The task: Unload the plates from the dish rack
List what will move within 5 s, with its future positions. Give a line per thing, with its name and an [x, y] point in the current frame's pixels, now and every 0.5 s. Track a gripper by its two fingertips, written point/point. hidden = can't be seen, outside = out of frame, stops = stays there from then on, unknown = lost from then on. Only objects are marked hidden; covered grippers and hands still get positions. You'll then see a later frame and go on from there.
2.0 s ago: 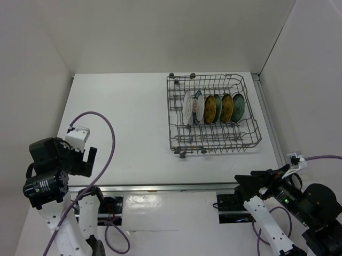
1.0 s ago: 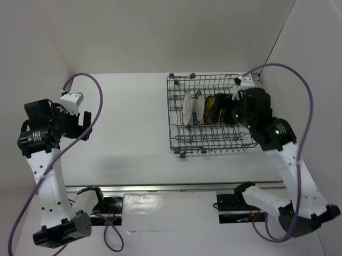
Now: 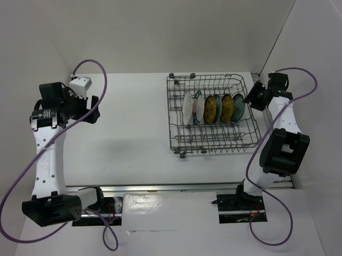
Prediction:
wire dish rack: [212, 114] [210, 112] [208, 110] [206, 109] [206, 109] [206, 109] [206, 109] [206, 109] [206, 109] [207, 109] [210, 108]
green patterned plate: [238, 108] [236, 107] [239, 95] [219, 79] [141, 119] [136, 127] [124, 125] [121, 131] stops
white plate with green lettered rim: [198, 107] [198, 105] [198, 100] [198, 98] [198, 98] [198, 98] [198, 98] [198, 98] [198, 98] [199, 98] [202, 98]
white plate with thin line pattern: [187, 108] [187, 104] [187, 99] [187, 96] [187, 96] [187, 96] [187, 96] [187, 96] [187, 96] [188, 96] [191, 95]
robot's left gripper: [82, 109]/[100, 114] [84, 112]/[102, 117] [84, 112]/[102, 119] [94, 110]/[110, 117] [119, 106]/[130, 110] [131, 119]/[131, 119] [115, 118]/[115, 118] [113, 127]/[113, 127] [109, 128]/[116, 126] [106, 128]/[114, 126] [104, 126]/[113, 125]
robot's right gripper: [243, 101]/[250, 106] [239, 105]/[245, 108] [242, 106]/[243, 106] [228, 68]/[229, 69] [143, 123]/[144, 123] [142, 125]/[143, 125] [161, 100]/[167, 100] [241, 106]/[248, 111] [243, 116]/[251, 122] [246, 126]/[247, 126] [251, 121]/[251, 121]

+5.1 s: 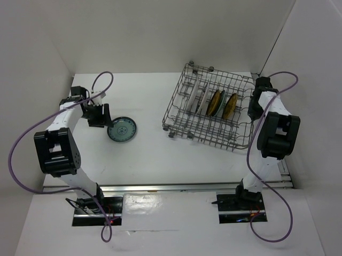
wire dish rack: [211, 107] [214, 106] [215, 106] [215, 106] stops
yellow patterned plate: [230, 106] [231, 102] [232, 99] [231, 98] [231, 98] [226, 77] [202, 70] [141, 114] [125, 135] [122, 131] [119, 128]
white plate with thin line pattern: [192, 95] [194, 96] [194, 101] [195, 102] [195, 102] [195, 101] [194, 99] hidden [194, 99] stops
robot's left gripper: [104, 127]/[113, 126] [103, 130]/[112, 130] [103, 131]/[112, 131] [103, 131]/[112, 131] [102, 130]/[112, 130] [101, 128]/[111, 128] [102, 118]/[115, 120] [110, 117]/[121, 120] [115, 132]/[116, 132] [115, 128]/[115, 128] [111, 129]/[111, 129]
robot's right gripper: [254, 120]/[254, 120] [258, 111]/[258, 111] [256, 102]/[266, 103] [242, 86]/[253, 87] [234, 99]/[240, 100] [240, 101]/[240, 101] [217, 63]/[217, 63] [151, 123]/[151, 123] [139, 134]/[139, 134] [133, 130]/[141, 128] [144, 107]/[155, 104]

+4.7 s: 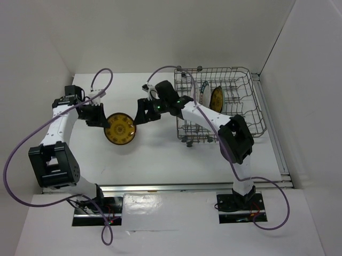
green patterned plate: hidden hidden hidden [220, 100] [220, 100] [220, 100] [220, 100] [220, 100] [220, 100] [220, 100] [224, 93]
robot's left gripper: [109, 126]/[109, 126] [110, 128]/[110, 128] [104, 129]/[111, 128] [101, 125]/[111, 126] [96, 122]/[106, 123] [97, 125]/[107, 126] [97, 126]/[107, 128] stops
robot's right gripper: [134, 123]/[143, 121] [146, 106]/[157, 103] [149, 108]/[161, 105] [200, 81]/[216, 84] [223, 100]/[231, 101] [225, 98]/[232, 99] [226, 97]/[232, 97] [224, 96]/[231, 97] [222, 97]/[230, 97] [223, 96]/[231, 97] [221, 99]/[228, 100]

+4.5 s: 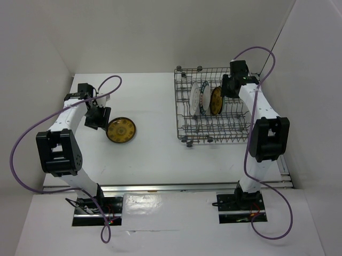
green patterned plate: [220, 100] [224, 93] [227, 85] [225, 76] [173, 101] [132, 120] [128, 120] [122, 122] [118, 126] [120, 129] [121, 130]
robot's left gripper: [97, 129]/[107, 130] [98, 129]/[107, 130] [98, 129]/[108, 130] [96, 125]/[110, 127] [111, 116]/[122, 118] [116, 124]/[124, 126] [120, 126]/[120, 126] [107, 127]/[107, 127] [105, 129]/[110, 128] [101, 130]/[111, 130] [97, 124]/[108, 125]
robot's right gripper: [223, 96]/[231, 97] [221, 99]/[228, 100] [225, 101]/[226, 101] [239, 68]/[240, 69] [156, 94]/[157, 94] [138, 122]/[138, 122] [134, 125]/[137, 124] [148, 113]/[157, 111] [153, 112]/[163, 109] [166, 102]/[179, 101] [215, 81]/[232, 84]

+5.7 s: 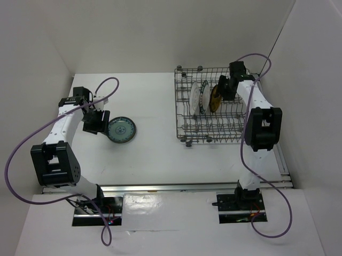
yellow patterned plate: [215, 98] [219, 87] [198, 83] [145, 105] [123, 130] [123, 129] [115, 124] [118, 127] [121, 129] stops
robot's left gripper: [97, 133]/[108, 134] [97, 133]/[108, 134] [100, 123]/[111, 125] [108, 114]/[118, 117] [112, 121]/[118, 122] [114, 125]/[114, 125] [107, 121]/[107, 121] [105, 124]/[113, 125] [103, 128]/[112, 129] [99, 120]/[109, 122] [100, 120]/[110, 122]
robot's right gripper: [215, 97]/[223, 100] [222, 97]/[223, 97] [221, 60]/[223, 60] [149, 110]/[150, 110] [130, 127]/[130, 127] [127, 123]/[134, 120] [135, 111]/[147, 106] [140, 113]/[153, 109] [169, 88]/[187, 88] [207, 84]/[218, 86] [212, 94]/[212, 94]

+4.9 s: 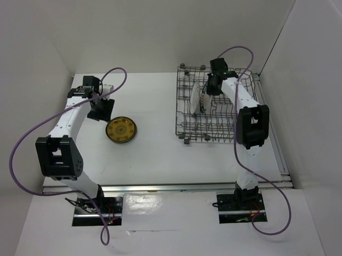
white plate with green lettered rim: [206, 97] [210, 87] [171, 71] [138, 108] [135, 106] [129, 99] [129, 93] [130, 95] stops
white plate with thin line pattern: [195, 98] [196, 97] [196, 97] [196, 97] [196, 97] [196, 97] [196, 97] [196, 97] [196, 97] [195, 93] [192, 73]
robot's left gripper: [100, 120]/[110, 122] [101, 120]/[111, 122] [107, 111]/[118, 112] [114, 110]/[123, 110] [122, 110]/[122, 110] [116, 103]/[116, 103] [118, 97]/[118, 97] [120, 100]/[120, 99] [118, 105]/[124, 100] [112, 109]/[119, 105] [105, 94]/[115, 92]
robot's right gripper: [210, 94]/[211, 95] [215, 85]/[217, 86] [174, 68]/[175, 68] [141, 104]/[141, 104] [138, 104]/[138, 104] [135, 98]/[138, 98] [149, 83]/[163, 82] [187, 68]/[206, 69] [191, 88]/[207, 89] [199, 95]/[200, 95] [200, 75]/[202, 75]

